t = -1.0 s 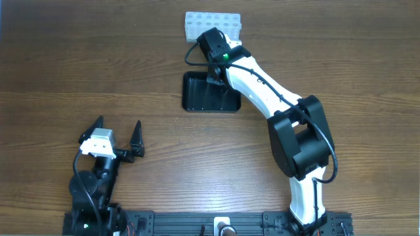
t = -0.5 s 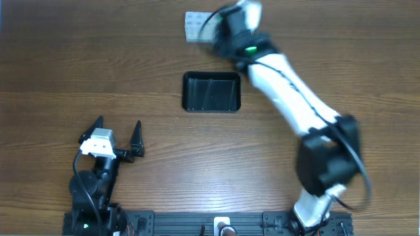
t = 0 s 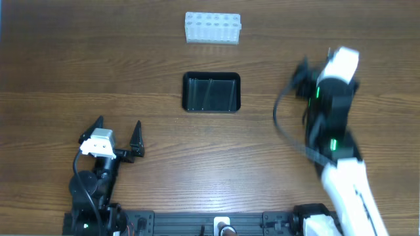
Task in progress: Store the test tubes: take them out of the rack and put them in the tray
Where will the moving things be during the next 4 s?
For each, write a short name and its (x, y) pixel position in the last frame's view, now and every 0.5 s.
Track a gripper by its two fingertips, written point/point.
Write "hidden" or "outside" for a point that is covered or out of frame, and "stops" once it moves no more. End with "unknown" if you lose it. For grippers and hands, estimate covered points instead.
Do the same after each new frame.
robot's right gripper: (307, 56)/(343, 67) (310, 109)/(344, 120) (309, 112)/(346, 122) (300, 117)/(336, 125) (290, 119)/(327, 121) (286, 120)/(322, 120) stops

